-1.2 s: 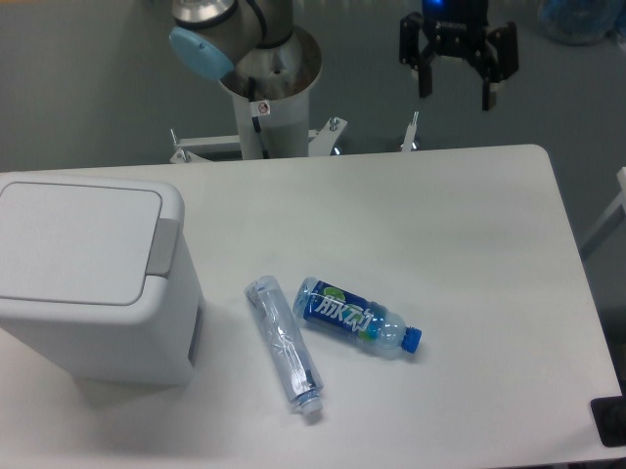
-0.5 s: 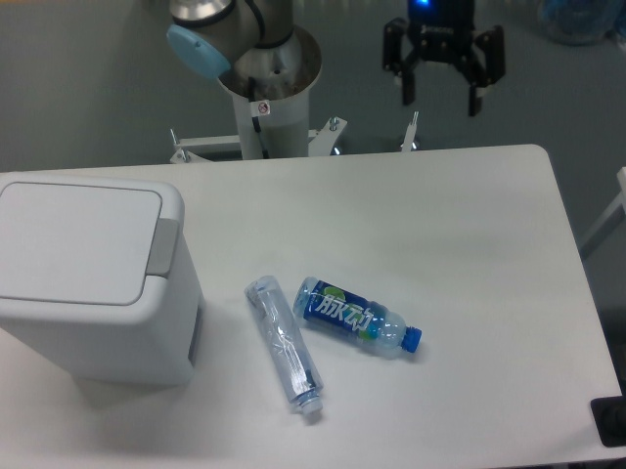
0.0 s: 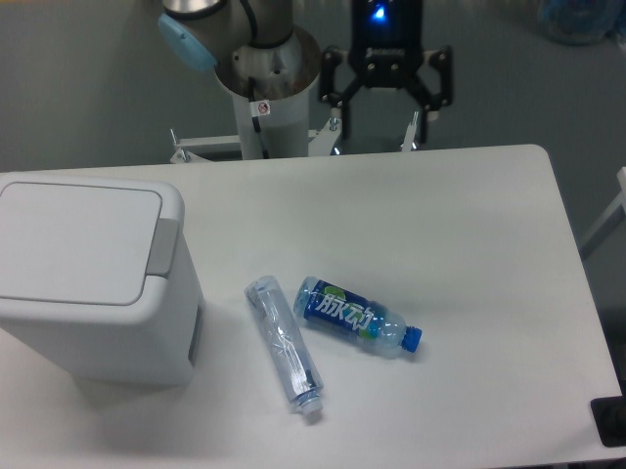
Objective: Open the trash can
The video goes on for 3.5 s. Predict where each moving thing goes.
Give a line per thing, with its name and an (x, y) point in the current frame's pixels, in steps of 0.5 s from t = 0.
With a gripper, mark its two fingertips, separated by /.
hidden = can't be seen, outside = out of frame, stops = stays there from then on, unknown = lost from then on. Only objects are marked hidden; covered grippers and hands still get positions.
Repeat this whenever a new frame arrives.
white trash can lid: (74, 242) (74, 242) (74, 242) (74, 242) (74, 242) (66, 235) (26, 215) (6, 213)
gripper: (429, 136)/(358, 133) (332, 200)/(257, 196) (260, 248)/(183, 237) (244, 258)/(169, 246) (242, 264)/(168, 250) (241, 264)/(168, 251) (243, 267)/(170, 254) (241, 261)/(167, 248)

